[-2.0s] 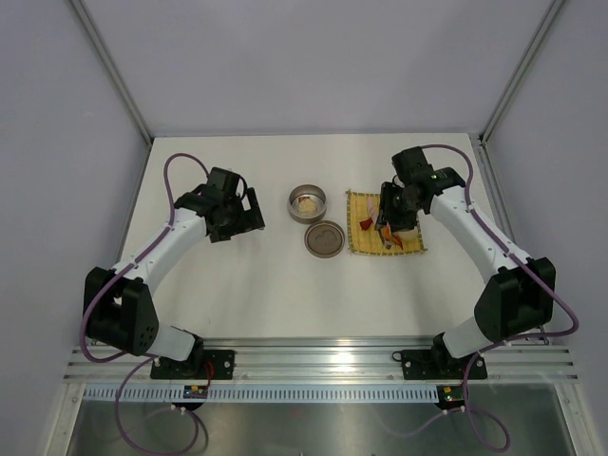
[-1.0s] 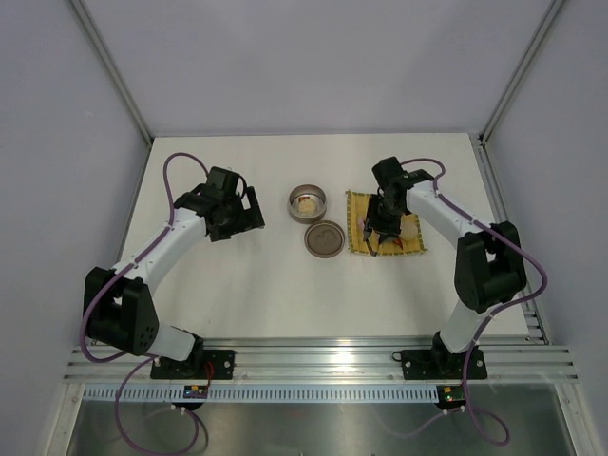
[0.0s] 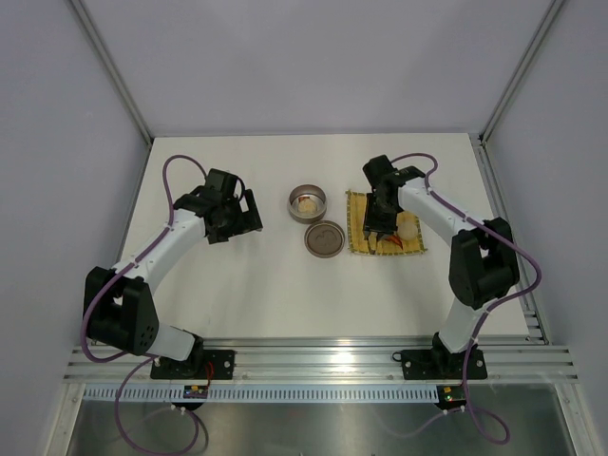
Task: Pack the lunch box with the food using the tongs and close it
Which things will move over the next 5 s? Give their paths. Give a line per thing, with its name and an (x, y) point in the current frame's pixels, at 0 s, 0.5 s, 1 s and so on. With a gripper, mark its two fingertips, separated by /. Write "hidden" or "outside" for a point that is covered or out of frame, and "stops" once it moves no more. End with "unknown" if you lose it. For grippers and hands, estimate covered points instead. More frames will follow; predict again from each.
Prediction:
pink-tipped metal tongs: (372, 228) (373, 224) (371, 225) (369, 228) (369, 229) (370, 227) (363, 217) (323, 213) (320, 213) (318, 209) (317, 208)
red sausage piece: hidden (368, 220) hidden hidden hidden hidden hidden (316, 198) stops
robot's right gripper: (368, 238)/(376, 239) (370, 230)/(377, 232) (365, 231)/(376, 234) (362, 235)/(373, 238) (363, 238)/(372, 240) (366, 235)/(373, 237) (360, 225)/(367, 227) (320, 220)/(327, 220) (319, 222)/(326, 222) (318, 217)/(325, 217) (316, 216)/(326, 215)

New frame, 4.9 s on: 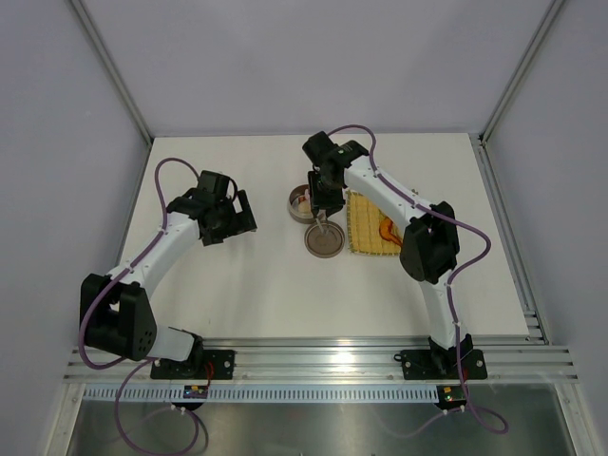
pink-tipped metal tongs: (316, 208) (318, 204) (323, 201) (329, 199) (332, 198) (326, 200) (323, 201) (320, 203) (315, 205) (314, 205) (340, 188)
robot's right gripper: (316, 216)/(326, 215) (317, 213)/(327, 213) (333, 203)/(340, 203) (333, 208)/(339, 208) (330, 210)/(336, 210) (323, 209)/(329, 209) (322, 210)/(327, 210) (319, 202)/(325, 202) (315, 213)/(320, 213) (314, 213)/(319, 213) (335, 192)/(341, 192)

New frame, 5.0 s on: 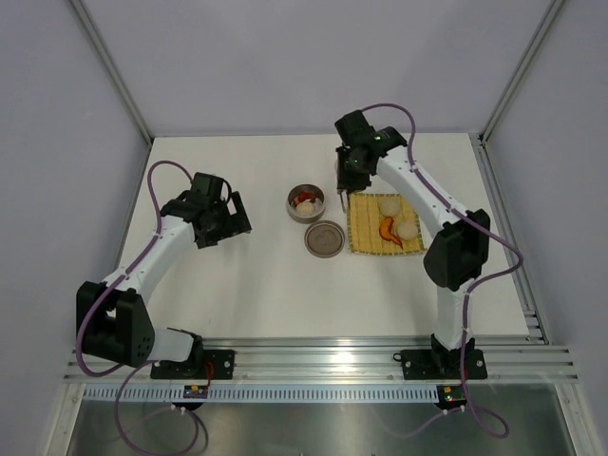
pink-tipped metal tongs: (342, 186) (433, 199) (448, 213) (454, 220) stops
round brown lid: (325, 238) (325, 238) (325, 238) (325, 238) (325, 238) (325, 238) (325, 238) (322, 238) (320, 243) (310, 243) (300, 238)
robot's left gripper: (217, 241)/(247, 230) (217, 241)/(247, 230) (217, 241)/(247, 230) (217, 241)/(247, 230) (218, 241)/(248, 230) (218, 240)/(248, 229) (218, 239)/(248, 228) (219, 239)/(249, 228) (219, 240)/(250, 228) (245, 244)/(271, 234) (274, 243)/(290, 233)
robot's right gripper: (342, 191)/(348, 192) (438, 211)/(444, 214) (440, 217)/(447, 220) (433, 210)/(457, 220) (344, 222)/(363, 222) (338, 244)/(344, 244) (339, 248)/(343, 248) (339, 244)/(342, 244) (338, 246)/(338, 246) (331, 243)/(331, 243) (322, 239)/(322, 239)

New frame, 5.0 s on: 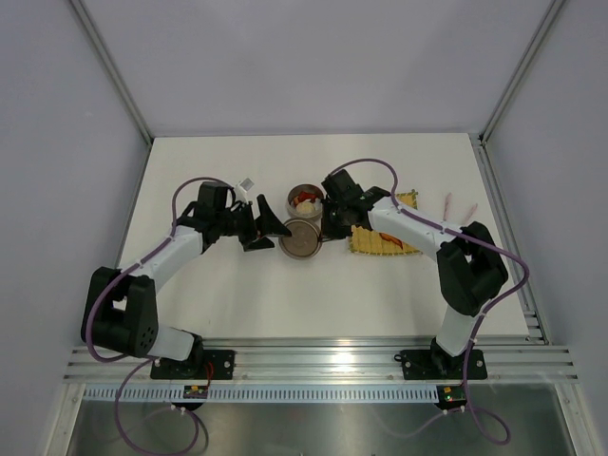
red sausage piece: (307, 196) (307, 196) (307, 196) (307, 196) (307, 196) (307, 196) (307, 196) (305, 204) (303, 219) (305, 228) hidden
round metal lunch box: (306, 203) (306, 203) (306, 203) (306, 203) (306, 203) (306, 203) (306, 203) (303, 211) (300, 228) (300, 236) (299, 239)
round brown lid: (299, 237) (297, 237) (295, 237) (281, 206) (265, 173) hidden hidden hidden (258, 190) (278, 192) (285, 202)
robot's left gripper: (274, 244)/(290, 233) (278, 243)/(290, 233) (282, 239)/(287, 235) (277, 239)/(280, 236) (251, 180)/(257, 179) (256, 164)/(262, 165) (252, 164)/(258, 165) (248, 172)/(254, 173) (248, 184)/(254, 185) (266, 193)/(272, 195) (282, 205)/(286, 209)
robot's right gripper: (322, 239)/(322, 239) (319, 239)/(319, 239) (316, 239)/(316, 239) (309, 237)/(327, 239) (355, 205)/(376, 209) (340, 187)/(341, 188) (321, 176)/(322, 177) (301, 189)/(302, 189) (297, 218)/(297, 218) (335, 184)/(343, 187) (374, 203)/(383, 207)

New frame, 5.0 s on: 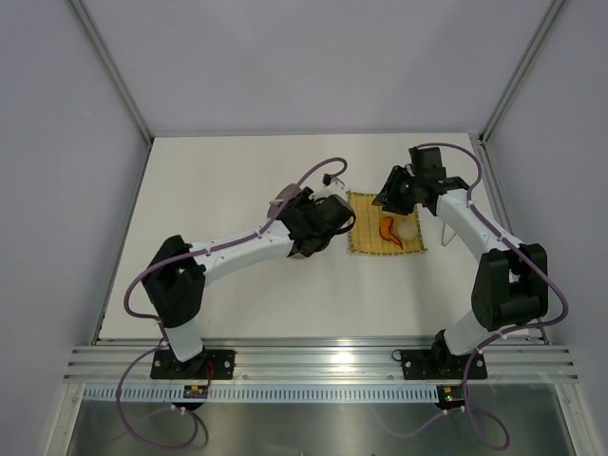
round brown lid: (284, 201) (293, 209) (292, 216) (296, 224) (294, 224) (295, 228) (296, 232) (297, 232) (297, 232) hidden (297, 232)
robot's left gripper: (282, 205)/(286, 209) (291, 212)/(295, 215) (291, 219)/(295, 222) (296, 226)/(299, 229) (294, 226)/(297, 229) (295, 230)/(298, 233) (297, 234)/(300, 238) (294, 233)/(302, 245) (301, 234)/(313, 251) (296, 224)/(319, 244) (231, 208)/(266, 210)
robot's right gripper: (374, 203)/(383, 207) (378, 212)/(387, 216) (379, 212)/(387, 216) (378, 212)/(387, 217) (378, 213)/(387, 217) (378, 213)/(387, 218) (378, 213)/(387, 218) (378, 213)/(387, 218) (378, 213)/(387, 218) (376, 212)/(387, 216) (320, 219)/(337, 211)

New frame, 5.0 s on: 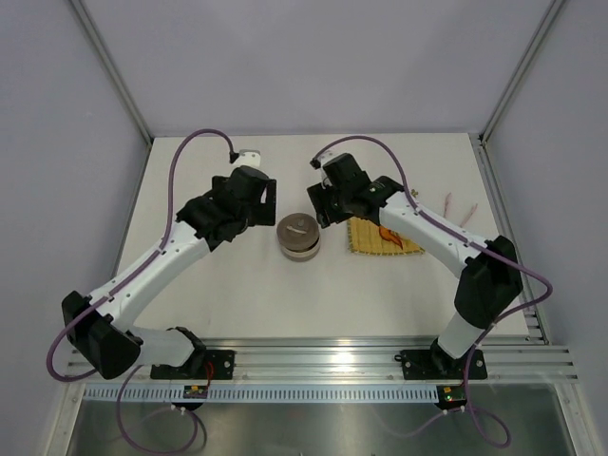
robot's left gripper: (231, 208)/(266, 210) (211, 220)/(244, 212) (213, 225)/(245, 216) stops
robot's right gripper: (320, 220)/(337, 211) (293, 232)/(306, 219) (292, 234)/(302, 224) (296, 231)/(298, 228) (295, 228)/(295, 228) (295, 232)/(295, 232) (293, 231)/(293, 231) (295, 229)/(295, 229) (297, 230)/(297, 230) stops

